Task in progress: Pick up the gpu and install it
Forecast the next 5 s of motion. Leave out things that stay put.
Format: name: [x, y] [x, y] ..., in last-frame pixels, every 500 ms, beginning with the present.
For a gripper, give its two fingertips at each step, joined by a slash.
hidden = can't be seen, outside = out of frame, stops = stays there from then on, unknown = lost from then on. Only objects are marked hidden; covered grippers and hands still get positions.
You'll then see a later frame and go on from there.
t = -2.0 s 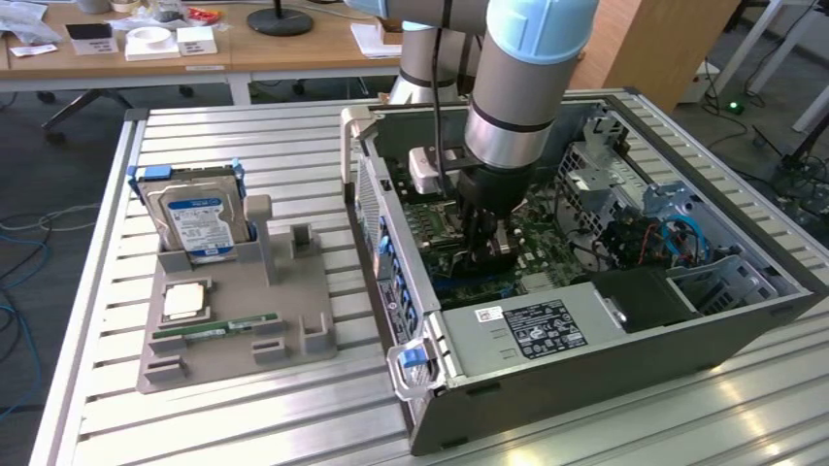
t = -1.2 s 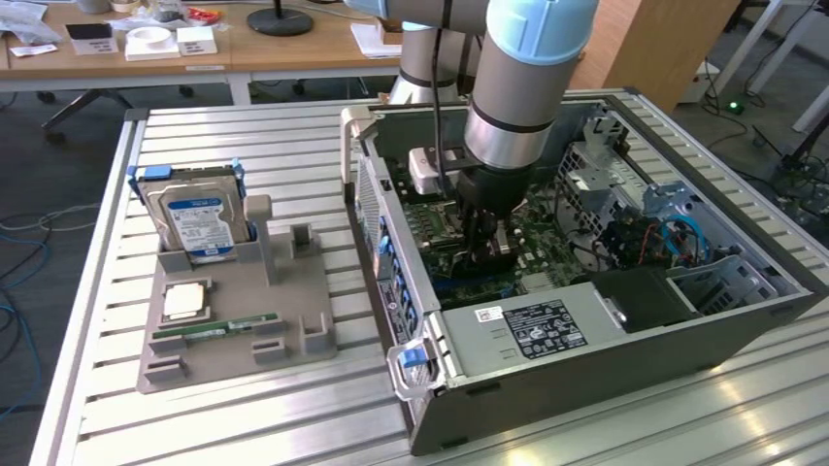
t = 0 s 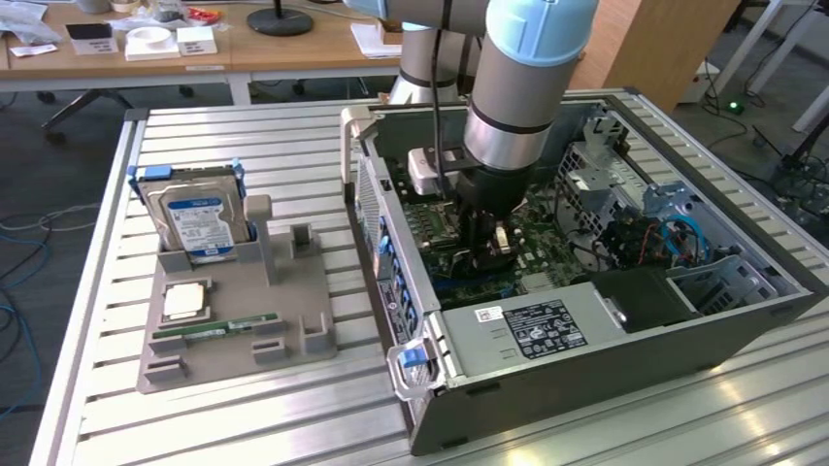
gripper: [464, 252]/[472, 271] [464, 250]/[473, 272] [465, 245]/[474, 267] [467, 238]/[477, 260] [470, 229]/[479, 251] [473, 218]/[483, 241] [476, 209]/[486, 231] [477, 202]/[488, 225] stops

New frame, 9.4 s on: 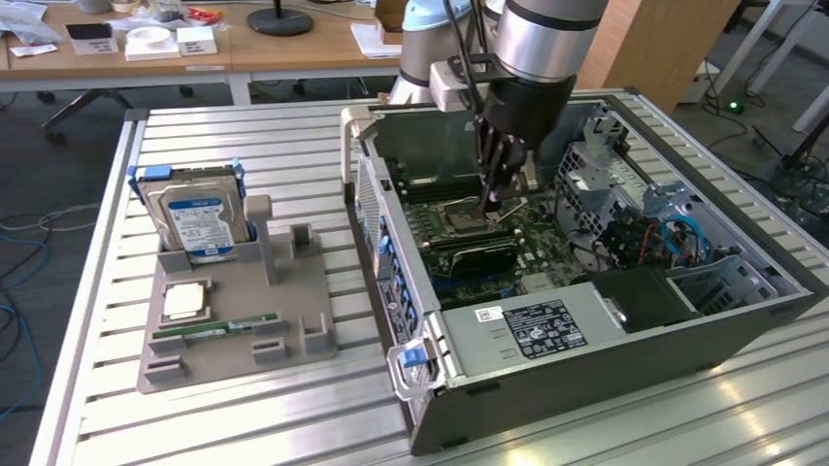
gripper: [487, 209]/[487, 210] [486, 212]/[486, 212] [486, 212]/[486, 213] [485, 215]/[485, 215] [485, 215]/[485, 215] [485, 215]/[485, 215] [485, 217]/[485, 217] [485, 217]/[485, 217] [484, 217]/[485, 218] [484, 220]/[484, 220] [482, 225]/[482, 226]

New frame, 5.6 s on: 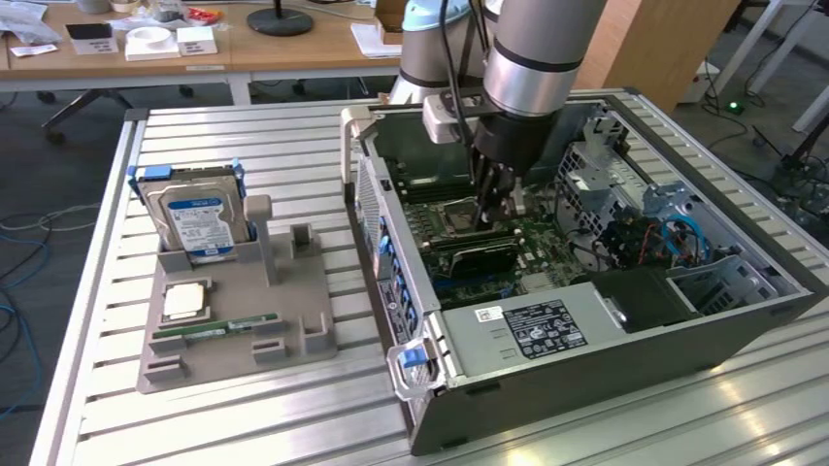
gripper: [480, 228]/[480, 229] [477, 232]/[478, 233] [476, 236]/[476, 237] [475, 239]/[475, 240] [475, 240]/[475, 240] [474, 242]/[474, 242] stops

